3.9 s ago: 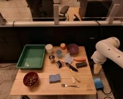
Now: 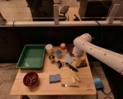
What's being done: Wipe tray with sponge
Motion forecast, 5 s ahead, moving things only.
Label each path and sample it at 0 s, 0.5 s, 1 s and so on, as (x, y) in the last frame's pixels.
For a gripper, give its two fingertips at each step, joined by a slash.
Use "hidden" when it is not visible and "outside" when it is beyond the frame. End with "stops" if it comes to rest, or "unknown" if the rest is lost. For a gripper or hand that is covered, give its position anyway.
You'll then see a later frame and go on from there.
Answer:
blue sponge: (55, 79) (55, 79) (55, 79) (55, 79) (55, 79) (55, 79) (55, 79) (55, 78) (54, 77) (54, 76) (54, 76)
robot's right gripper: (77, 65)/(72, 53) (75, 63)/(70, 52) (74, 61)/(70, 50) (73, 61)/(68, 51) (68, 66)/(64, 55) (62, 71)/(57, 60) (59, 77)/(54, 65) (58, 81)/(52, 69) (55, 83)/(51, 72) (54, 80)/(52, 76) (53, 78)/(53, 77)

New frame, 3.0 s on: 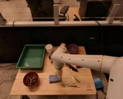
blue sponge: (55, 79) (55, 78) (54, 77) (54, 76) (54, 76) (54, 75) (53, 74) (52, 72) (51, 70) (49, 68) (48, 66)
robot's right gripper: (59, 77)/(54, 65) (58, 81)/(52, 69) (55, 83)/(51, 72) (54, 80)/(52, 76) (53, 78)/(53, 77) (53, 76)/(53, 76) (52, 74)/(52, 73) (51, 72)/(51, 71) (50, 70)/(49, 69) (48, 67)/(48, 67) (46, 64)/(46, 64)

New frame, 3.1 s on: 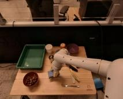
blue sponge: (53, 74) (52, 72) (51, 70) (49, 68) (48, 66) (46, 64) (45, 62) (43, 60) (42, 58) (41, 56) (39, 54)
robot's right gripper: (52, 73)/(52, 72) (51, 71)/(51, 71) (50, 69)/(49, 68) (48, 67)/(48, 66) (46, 64)/(45, 64) (44, 60)/(44, 60) (42, 58)/(42, 57) (42, 56)/(41, 56) (41, 55)/(41, 55) (40, 54)/(39, 54) (38, 54)/(37, 53)

